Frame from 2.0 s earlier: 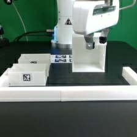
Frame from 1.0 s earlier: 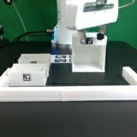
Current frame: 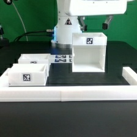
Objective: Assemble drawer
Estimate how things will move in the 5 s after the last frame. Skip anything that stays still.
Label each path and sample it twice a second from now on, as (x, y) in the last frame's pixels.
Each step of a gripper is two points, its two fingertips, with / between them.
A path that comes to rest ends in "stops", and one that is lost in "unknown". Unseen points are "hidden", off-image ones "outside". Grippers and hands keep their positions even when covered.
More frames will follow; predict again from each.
white drawer housing: (89, 52) (89, 52) (89, 52) (90, 52) (91, 53) (93, 56) (95, 59) (98, 62) (101, 65) (101, 65) (100, 64)
gripper: (86, 31)/(103, 29) (92, 35)/(111, 34) (97, 41)/(115, 40) (101, 41)/(110, 40) (105, 41)/(106, 41) (105, 41)/(106, 41) (111, 45)/(112, 45) (118, 50)/(119, 50) (119, 52)/(121, 52) (121, 52)/(122, 52) (119, 53)/(121, 53)

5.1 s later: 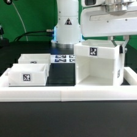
white drawer housing: (99, 64) (105, 63) (110, 63) (116, 62) (117, 64) (119, 65) (119, 66) (118, 67) stops
gripper: (119, 53)/(121, 53) (122, 52)/(123, 52) (119, 53)/(120, 53) (120, 52)/(120, 53) (121, 54)/(121, 54) (124, 57)/(124, 57) (126, 58)/(126, 58) (124, 56)/(130, 60) (123, 55)/(133, 60) (113, 37)/(127, 38) (104, 39)/(126, 39)

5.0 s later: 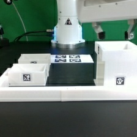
gripper: (104, 39)/(126, 39) (91, 40)/(117, 38) (84, 42)/(109, 40) (54, 46)/(78, 45) (55, 47)/(79, 45) (42, 55)/(65, 54) (39, 65)/(60, 64) (38, 66)/(60, 65) (35, 73)/(56, 73) (34, 75)/(55, 75) (44, 75)/(47, 75)

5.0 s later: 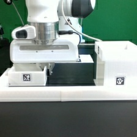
white drawer tray with knob: (28, 75) (28, 74) (39, 71) (42, 72) (46, 73) (49, 73) (55, 75) (58, 76) (61, 76) (65, 76) (68, 76)
gripper: (44, 75)/(47, 75) (45, 75)/(46, 75) (52, 71)/(54, 71) (52, 70)/(54, 70) (53, 71)/(54, 71) (52, 71)/(52, 70) (51, 71)/(51, 71) (50, 71)/(50, 71) (61, 72)/(61, 71) (60, 73)/(60, 72) (63, 73)/(63, 72)

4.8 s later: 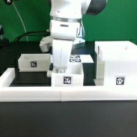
white drawer tray with knob: (67, 76) (69, 76) (74, 77) (80, 77) (85, 77) (85, 78) (84, 78) (85, 79) stops
gripper: (61, 73)/(61, 72) (65, 73)/(65, 73) (66, 74)/(66, 73) (76, 74)/(76, 74) (76, 74)/(76, 74) (77, 75)/(76, 75) (75, 76)/(75, 75) (76, 76)/(76, 76) stops

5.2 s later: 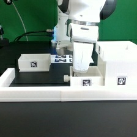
gripper: (76, 77)/(76, 77) (73, 77)/(73, 77) (76, 77)/(76, 77) (78, 78)/(78, 77) (79, 78)/(79, 77) (78, 78)/(78, 78) (79, 78)/(79, 78) (77, 78)/(77, 78) (77, 78)/(77, 77) (78, 78)/(78, 77) (79, 78)/(79, 77)

